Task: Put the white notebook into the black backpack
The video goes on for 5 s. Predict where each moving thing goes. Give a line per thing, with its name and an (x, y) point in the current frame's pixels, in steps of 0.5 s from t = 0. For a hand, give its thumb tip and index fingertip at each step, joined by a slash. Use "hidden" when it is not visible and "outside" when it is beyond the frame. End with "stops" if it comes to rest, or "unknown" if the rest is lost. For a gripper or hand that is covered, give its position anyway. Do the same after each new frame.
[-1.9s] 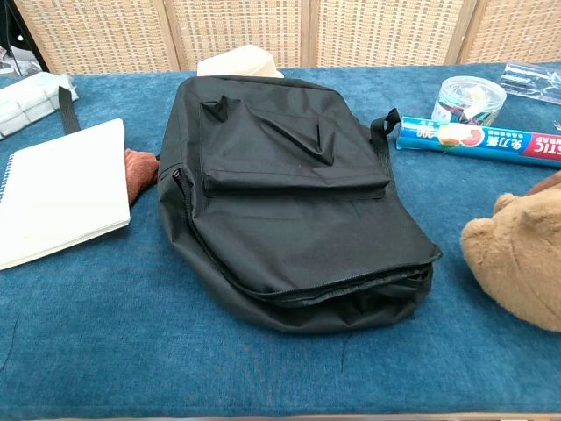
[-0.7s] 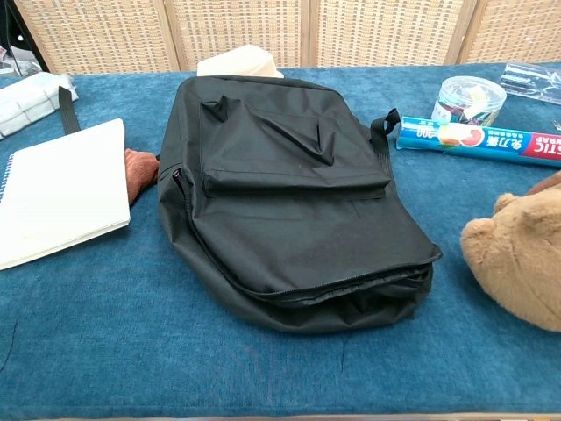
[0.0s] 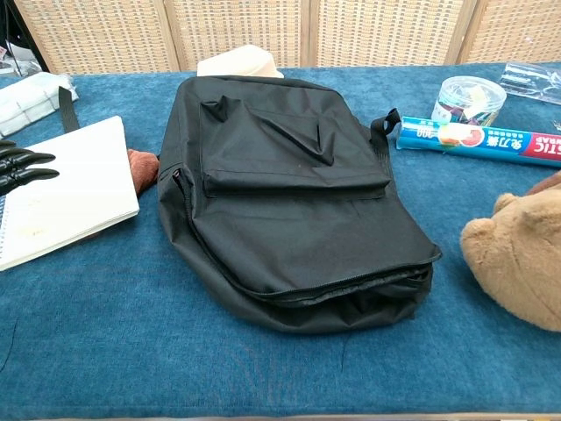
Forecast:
white spiral notebook: (65, 189) (64, 189) (77, 176) (80, 162) (79, 152) (73, 130) (72, 83) (70, 39) (57, 26) (48, 25) (47, 31)
left robot hand: (21, 204)/(59, 174) (28, 205)/(65, 180) (31, 195)/(68, 179) (22, 172)/(61, 149) (19, 153)/(57, 136) (13, 111)/(45, 105) (13, 42)/(40, 39) (3, 0)/(28, 0) outside outside outside
right robot hand: outside outside outside outside outside outside outside (519, 281)/(419, 155) (425, 305)/(336, 199) (378, 307)/(302, 218) (371, 261)/(323, 232)

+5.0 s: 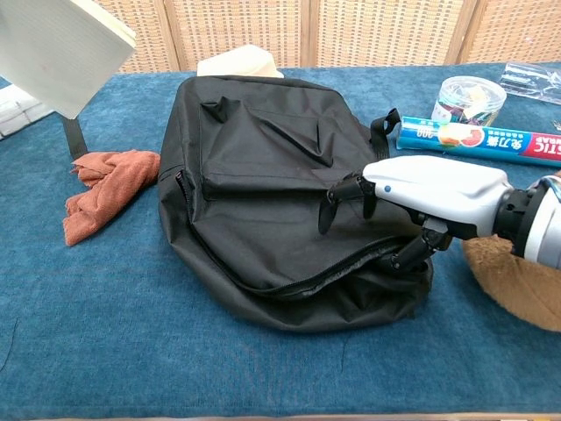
white spiral notebook: (47, 31) (41, 40) (42, 40) (74, 37) (136, 37) (161, 38) (231, 46) (322, 75) (331, 135) (319, 154) (366, 123)
black backpack: (288, 204) (284, 207) (286, 206) (295, 187) (313, 182) (314, 182) (313, 182) (313, 182) (313, 182) (314, 179) (315, 175)
left robot hand: outside outside outside outside outside outside outside (82, 0)/(149, 0) (137, 39)/(202, 40) (179, 57)/(239, 55) (191, 23)/(252, 17)
right robot hand: (371, 261)/(323, 232) (344, 207)/(319, 197) (340, 132)/(322, 126) (358, 51)/(344, 49) (366, 17)/(352, 17) (364, 20)/(352, 21) (362, 24)/(350, 24) (363, 25)/(350, 25) (364, 24)/(353, 24) (365, 18)/(353, 19) (364, 9)/(352, 9)

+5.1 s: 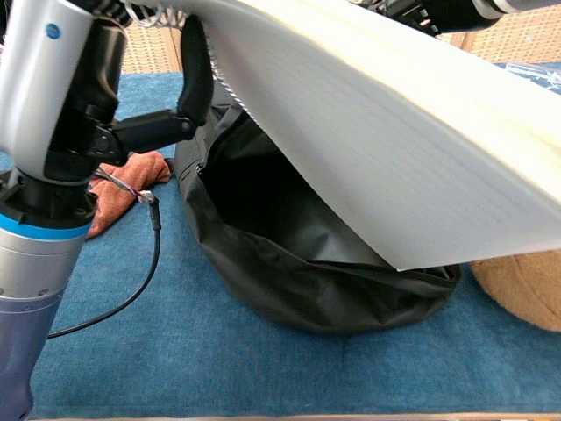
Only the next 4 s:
white spiral notebook: (375, 117) (327, 145) (312, 185) (306, 182) (295, 174) (285, 170) (278, 175) (280, 185) hidden
black backpack: (315, 174) (316, 164) (316, 161) (312, 162) (306, 162) (301, 159) (297, 165) (293, 177) (288, 188)
left robot hand: (193, 17)/(254, 9) (218, 63)/(260, 46) (242, 146)/(278, 142) (241, 143)/(269, 136) (245, 149)/(268, 145) (235, 151)/(259, 135) (195, 163)/(229, 86) (102, 133)/(126, 8) (22, 83)/(21, 3)
right robot hand: (364, 7)/(352, 7) (370, 0)/(358, 0) (365, 18)/(352, 16) (361, 26)/(346, 23) (356, 32)/(340, 28) (356, 35)/(339, 30) (362, 42)/(346, 38) (361, 77)/(343, 63) (319, 167)/(295, 98)

